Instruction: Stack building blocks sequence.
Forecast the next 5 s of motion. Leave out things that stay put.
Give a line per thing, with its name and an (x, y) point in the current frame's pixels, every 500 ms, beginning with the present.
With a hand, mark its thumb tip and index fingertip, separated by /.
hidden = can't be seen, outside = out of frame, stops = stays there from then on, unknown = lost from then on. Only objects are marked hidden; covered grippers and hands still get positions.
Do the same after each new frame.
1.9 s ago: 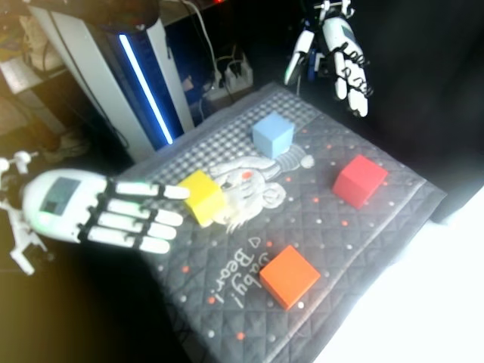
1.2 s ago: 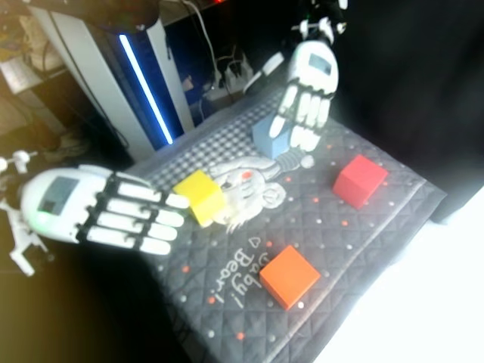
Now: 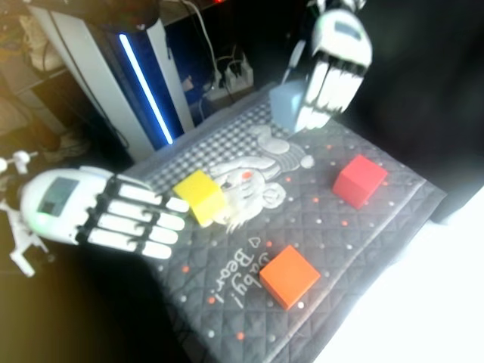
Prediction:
light blue cube: (291, 107) (355, 124) (366, 139) (375, 152) (374, 156) (371, 159) (374, 161) stops
left robot hand: (154, 191)/(188, 206) (154, 191)/(188, 207) (155, 192)/(189, 208) (156, 192)/(190, 208) (156, 192)/(191, 208) (156, 194)/(190, 210) (156, 195)/(190, 211) (154, 196)/(190, 211) (152, 194)/(189, 206) (147, 189)/(188, 192) (153, 183)/(197, 176)
right robot hand: (282, 85)/(298, 129) (330, 109)/(380, 147) (340, 128)/(390, 163) (347, 144)/(397, 176) (346, 147)/(395, 181) (343, 150)/(392, 184) (346, 150)/(400, 186) (344, 150)/(406, 188) (335, 137)/(409, 170) (316, 104)/(407, 123) (298, 81)/(391, 89)

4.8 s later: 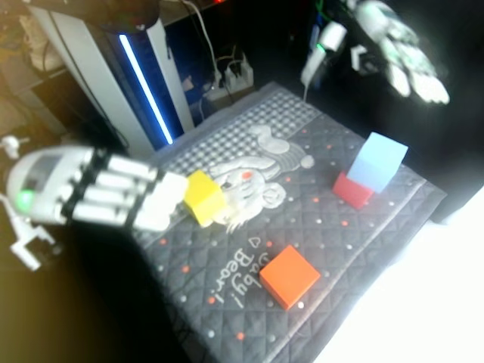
yellow cube: (200, 197) (200, 197) (203, 197) (216, 198) (228, 199) (275, 233) (292, 258) (293, 264) (294, 266) stops
left robot hand: (144, 185)/(187, 183) (167, 180)/(212, 167) (187, 177)/(234, 155) (199, 182)/(250, 162) (210, 188)/(265, 169) (255, 221)/(321, 212) (271, 245)/(336, 248) (273, 253)/(336, 263) (274, 254)/(337, 268) (275, 252)/(338, 266) (276, 251)/(340, 264)
right robot hand: (305, 84)/(406, 95) (287, 77)/(368, 80) (273, 72)/(338, 69) (275, 74)/(341, 72) (277, 76)/(345, 76) (275, 76)/(342, 80) stops

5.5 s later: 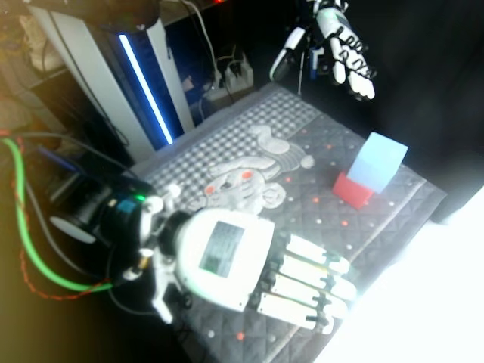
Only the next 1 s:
left robot hand: (271, 253)/(349, 270) (264, 227)/(342, 227) (258, 202)/(335, 184)

